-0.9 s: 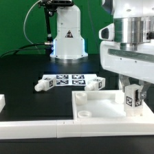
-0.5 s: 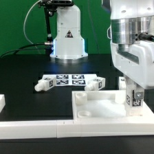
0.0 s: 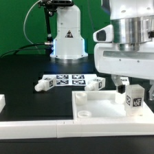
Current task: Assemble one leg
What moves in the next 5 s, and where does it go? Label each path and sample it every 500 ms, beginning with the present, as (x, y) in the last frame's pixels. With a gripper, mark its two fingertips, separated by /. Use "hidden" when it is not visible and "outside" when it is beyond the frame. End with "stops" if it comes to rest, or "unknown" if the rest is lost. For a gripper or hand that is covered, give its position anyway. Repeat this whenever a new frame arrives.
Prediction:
white table leg with tags: (135, 102) (135, 102) (135, 102) (133, 102) (134, 101) (134, 100) (134, 101) (134, 101) (132, 101) (130, 101) (127, 101)
white square tabletop: (107, 108) (107, 108) (107, 108) (107, 108) (107, 107) (106, 107) (106, 107) (106, 107) (105, 106) (104, 106) (102, 105)
gripper: (124, 93)/(147, 98) (122, 93)/(151, 95) (123, 95)/(147, 94) (128, 94)/(141, 95) (133, 93)/(141, 96) (136, 93)/(140, 96) (126, 93)/(147, 98) (121, 96)/(150, 98) (126, 98)/(146, 98) (120, 98)/(133, 100) (118, 98)/(130, 100)

